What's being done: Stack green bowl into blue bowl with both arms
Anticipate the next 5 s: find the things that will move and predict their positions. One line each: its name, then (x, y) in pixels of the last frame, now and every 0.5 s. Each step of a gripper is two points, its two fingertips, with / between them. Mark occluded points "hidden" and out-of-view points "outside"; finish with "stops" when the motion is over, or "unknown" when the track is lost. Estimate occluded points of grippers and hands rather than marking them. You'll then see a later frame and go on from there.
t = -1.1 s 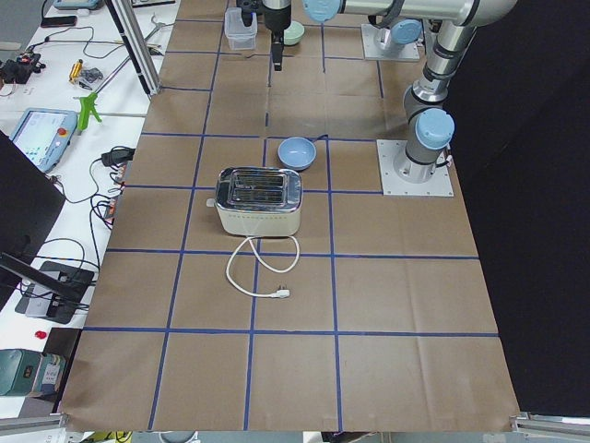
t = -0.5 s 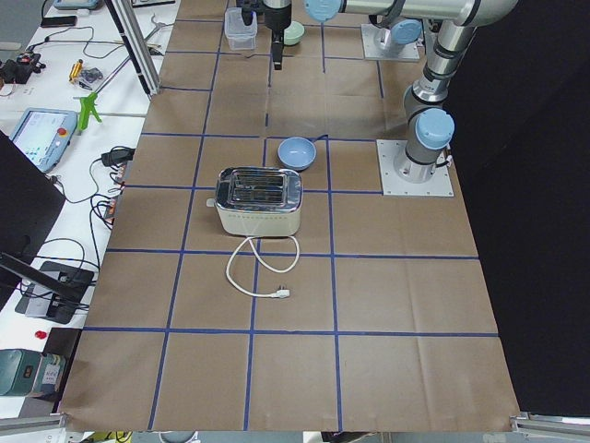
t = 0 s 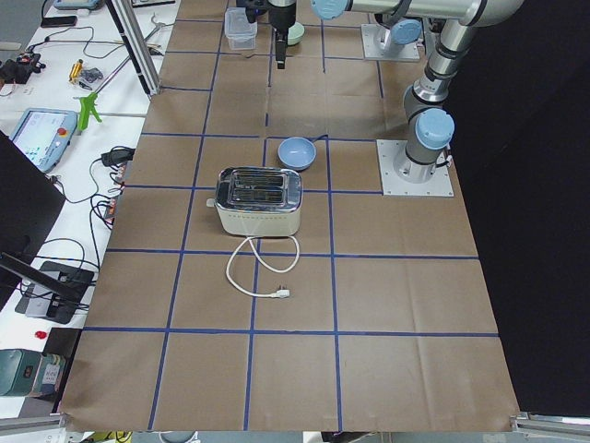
blue bowl: (297, 153) (297, 153) (297, 153) (297, 153) (297, 153) (284, 147) (275, 120) (269, 86) stops
right gripper: (281, 69)/(281, 64) (286, 95)/(286, 90) (290, 121)/(290, 116) (293, 137)/(293, 131) (295, 144)/(295, 139) (285, 137)/(285, 133) (278, 110)/(278, 106) (273, 77)/(273, 73) (272, 73)/(272, 68) (272, 70)/(272, 64) (278, 66)/(278, 60)

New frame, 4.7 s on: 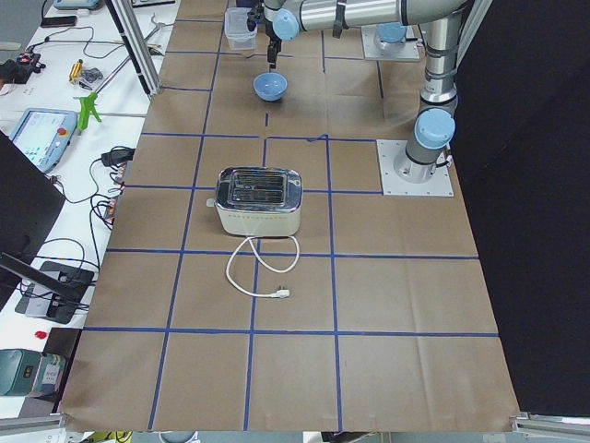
green bowl: hidden hidden hidden hidden (262, 71) (264, 73) (266, 77) (269, 81) stops
left gripper: outside outside outside outside (269, 63)/(269, 59) (270, 65)/(270, 61) (269, 65)/(270, 61) (265, 63)/(271, 55) (267, 32)/(273, 26) outside outside
right gripper: (272, 68)/(272, 62) (283, 64)/(283, 58) (284, 65)/(284, 60) (284, 67)/(284, 62) (284, 69)/(284, 63) (284, 69)/(284, 63) (284, 69)/(284, 64) (284, 69)/(284, 64) (284, 70)/(284, 65) stops

